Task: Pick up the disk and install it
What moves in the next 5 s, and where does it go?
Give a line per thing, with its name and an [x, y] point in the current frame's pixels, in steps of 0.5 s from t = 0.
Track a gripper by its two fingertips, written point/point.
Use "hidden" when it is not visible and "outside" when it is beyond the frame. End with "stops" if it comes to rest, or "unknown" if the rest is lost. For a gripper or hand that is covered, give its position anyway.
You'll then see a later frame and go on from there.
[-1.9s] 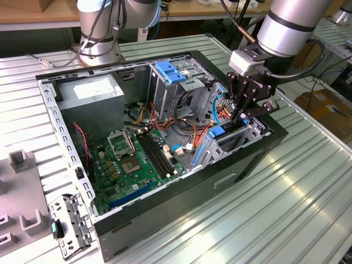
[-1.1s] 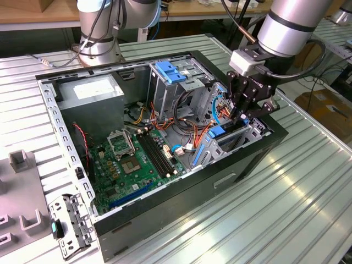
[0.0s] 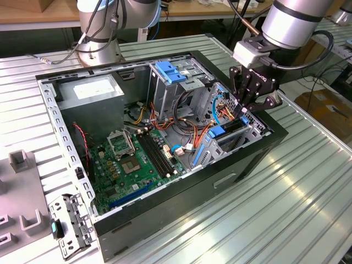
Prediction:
gripper: [239, 115]/[239, 115] [239, 115]/[239, 115] [239, 115]/[239, 115] [237, 116]/[237, 116] [239, 112]/[239, 112] [243, 105]/[243, 105] [243, 105]/[243, 105] [241, 106]/[242, 106] [240, 103]/[240, 103] [236, 98]/[237, 98] [231, 93]/[232, 93]

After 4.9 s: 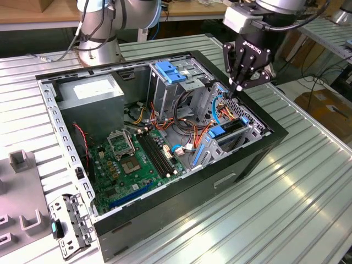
gripper: [233, 94]/[233, 94] [228, 89]/[228, 89] [227, 88]/[227, 88] [228, 90]/[228, 90] [226, 92]/[231, 95] [227, 95]/[232, 98] [228, 98]/[233, 100] [227, 99]/[235, 102] [230, 101]/[233, 102] stops

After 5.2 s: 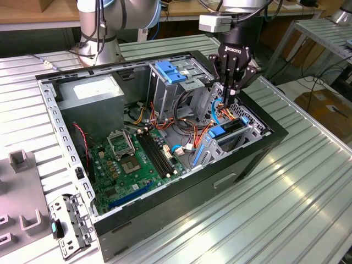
gripper: [229, 102]/[231, 103] [228, 102]/[230, 103] [227, 102]/[229, 103] [225, 102]/[227, 103] [225, 103]/[227, 104] [225, 103]/[227, 105] [225, 105]/[227, 107] [227, 108]/[229, 109] [228, 111]/[230, 112] [230, 114]/[232, 115] [231, 115]/[233, 117]

